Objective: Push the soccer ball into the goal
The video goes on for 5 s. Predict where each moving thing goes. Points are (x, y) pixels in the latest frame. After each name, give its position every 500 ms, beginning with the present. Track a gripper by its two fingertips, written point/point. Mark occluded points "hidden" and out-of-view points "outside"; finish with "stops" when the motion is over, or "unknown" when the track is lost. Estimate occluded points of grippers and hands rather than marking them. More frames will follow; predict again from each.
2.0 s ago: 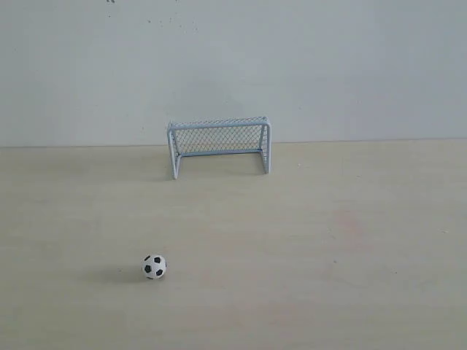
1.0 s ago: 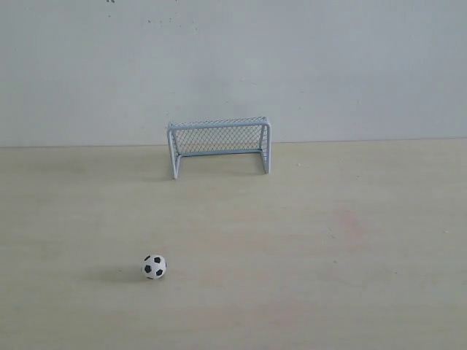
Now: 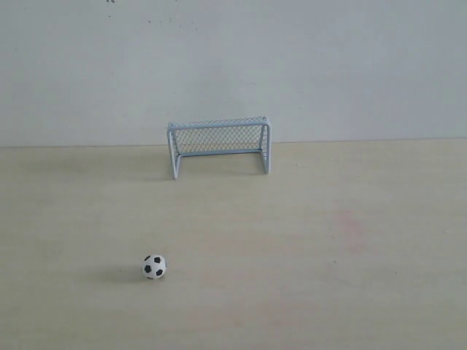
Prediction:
black and white soccer ball: (154, 267) (154, 267) (154, 267) (154, 267) (154, 267) (154, 267) (154, 267) (154, 267) (170, 250) (217, 187) (236, 154)
robot's left gripper: outside outside (67, 282)/(65, 286) (80, 304)/(77, 307) (106, 283)/(103, 286) (111, 294)/(109, 297) (132, 288)/(129, 291) (137, 293)/(135, 296) (127, 303)/(125, 306) (188, 108)/(188, 111) (156, 67)/(158, 70)

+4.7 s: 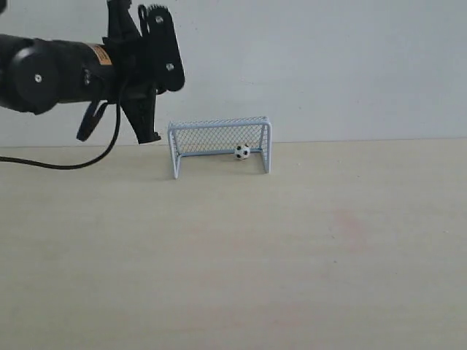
black and white soccer ball: (242, 152) (231, 155) (220, 158) (209, 162) (217, 165) (223, 168) (224, 173) (223, 177) (215, 183) (198, 192) (182, 203)
robot's left gripper: (177, 72)/(177, 75) (141, 73)/(142, 76) (83, 173)/(85, 177) outside outside outside outside outside outside stops

